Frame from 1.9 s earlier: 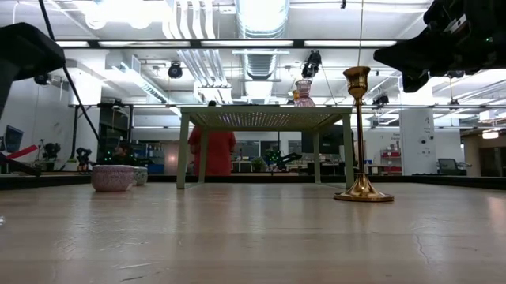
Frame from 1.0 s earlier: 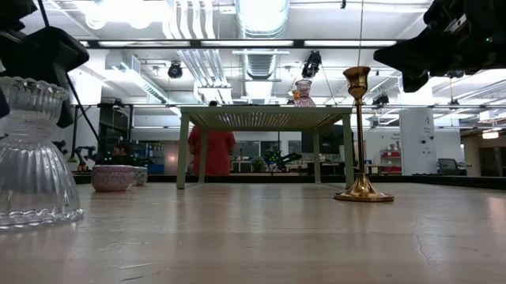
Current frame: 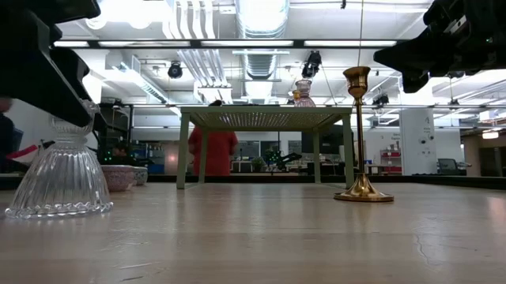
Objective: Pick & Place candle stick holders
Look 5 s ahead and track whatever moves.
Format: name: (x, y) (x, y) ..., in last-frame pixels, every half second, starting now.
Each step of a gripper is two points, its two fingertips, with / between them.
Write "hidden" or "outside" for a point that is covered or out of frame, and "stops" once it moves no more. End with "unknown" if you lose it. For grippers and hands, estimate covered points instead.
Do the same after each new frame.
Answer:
clear ribbed glass candle holder: (66, 160) (72, 159) (84, 156) (125, 139) (195, 92) (228, 66) (232, 79) (240, 90) (247, 92) stops
robot's left gripper: (99, 100)/(82, 86) (100, 97)/(89, 87) (114, 88)/(104, 77) (146, 78)/(143, 68) (211, 40)/(217, 31) (234, 27)/(242, 20) (228, 58)/(238, 53) (238, 69)/(248, 64) (248, 72)/(257, 67) (248, 71)/(261, 64) (240, 40)/(253, 29)

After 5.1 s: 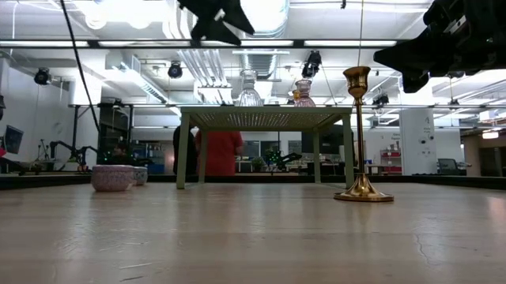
robot's left gripper: (237, 31)/(249, 20) (212, 14)/outside outside outside outside (84, 12)/(83, 11) (96, 30)/(94, 29) (98, 37)/(96, 36) stops
robot's right gripper: (373, 58)/(373, 58) (372, 59)/(372, 59) (372, 59)/(372, 59) (370, 50)/(370, 50) (313, 33)/(313, 33) (265, 47)/(267, 49) (261, 63)/(273, 70) (250, 72)/(265, 77) (249, 81)/(265, 86) (245, 76)/(263, 83) (240, 84)/(257, 89)

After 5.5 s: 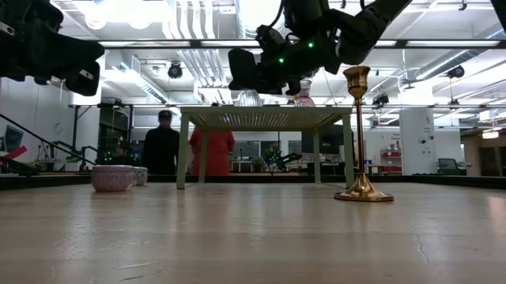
clear ribbed glass candle holder: (249, 92) (250, 91) (256, 88) (274, 81) (295, 80) (308, 86) (317, 89) stops
robot's right gripper: (231, 87)/(246, 90) (237, 86)/(246, 88) (239, 82)/(247, 84) (260, 74)/(267, 77) (291, 73)/(298, 77) (302, 82)/(309, 86) (304, 86)/(312, 89) (304, 86)/(312, 90) (303, 86)/(314, 91) (300, 85)/(316, 90) (291, 61)/(308, 69)

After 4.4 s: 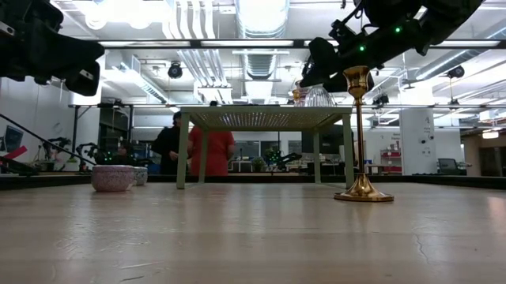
robot's right gripper: (301, 86)/(316, 92) (292, 67)/(310, 73) (283, 37)/(298, 48) (290, 2)/(300, 20) (327, 11)/(325, 31) (378, 34)/(366, 57) (369, 75)/(364, 84) (368, 87)/(364, 93) (355, 83)/(356, 89) (356, 90)/(356, 93) (350, 85)/(351, 88)

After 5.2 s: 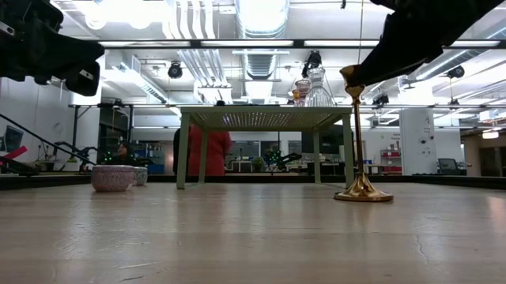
tall brass candlestick holder: (358, 135) (353, 133) (340, 122) (325, 120) (316, 136) (316, 136) (316, 136) (312, 132) (293, 97) (263, 54) (256, 46)
robot's right gripper: (349, 85)/(350, 88) (346, 83)/(347, 85) (339, 75)/(341, 78) (328, 66)/(330, 69) (351, 114)/(352, 116) (321, 117)/(327, 122) (303, 104)/(311, 107) (300, 107)/(302, 107) (282, 69)/(283, 70) (256, 19)/(258, 21) (254, 28)/(256, 29)

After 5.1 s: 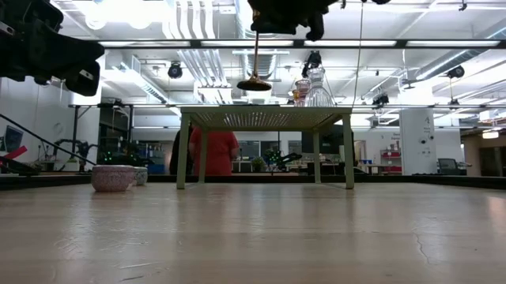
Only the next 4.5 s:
tall brass candlestick holder: (256, 46) (256, 52) (269, 64) (268, 73) (272, 81) (271, 87) (269, 88) stops
robot's right gripper: (254, 28)/(256, 29) (258, 38)/(260, 39) (268, 50)/(269, 51) (268, 58)/(270, 59) (269, 70)/(271, 71) (269, 76)/(271, 77) (268, 78)/(271, 78) (263, 77)/(269, 78) (259, 73)/(271, 76) (249, 52)/(261, 57)

